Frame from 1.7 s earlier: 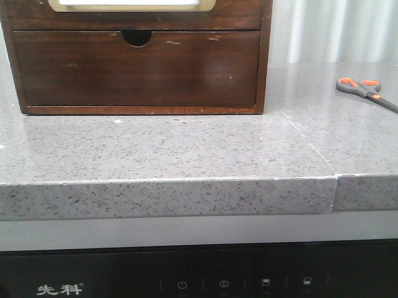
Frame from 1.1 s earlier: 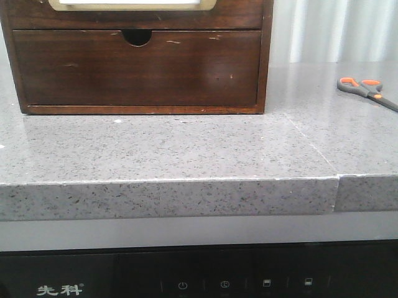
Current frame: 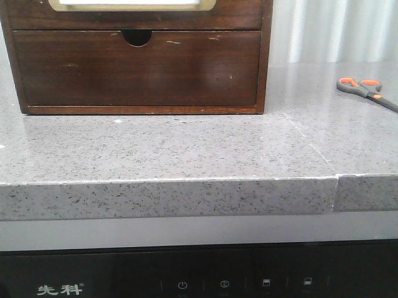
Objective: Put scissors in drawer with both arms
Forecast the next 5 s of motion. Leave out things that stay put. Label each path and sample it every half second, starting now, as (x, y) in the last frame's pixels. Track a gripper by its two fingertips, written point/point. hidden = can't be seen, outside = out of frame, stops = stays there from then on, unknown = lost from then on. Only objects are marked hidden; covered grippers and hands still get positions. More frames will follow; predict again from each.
wooden drawer with white handle: (135, 14) (135, 14) (135, 14) (135, 14) (135, 14) (135, 14) (135, 14) (137, 15) (143, 19) (146, 21) (147, 23)
left gripper: outside outside outside outside outside (72, 34)/(67, 30) (85, 19)/(74, 12) (81, 17)/(71, 10) (47, 22)/(37, 15) outside outside

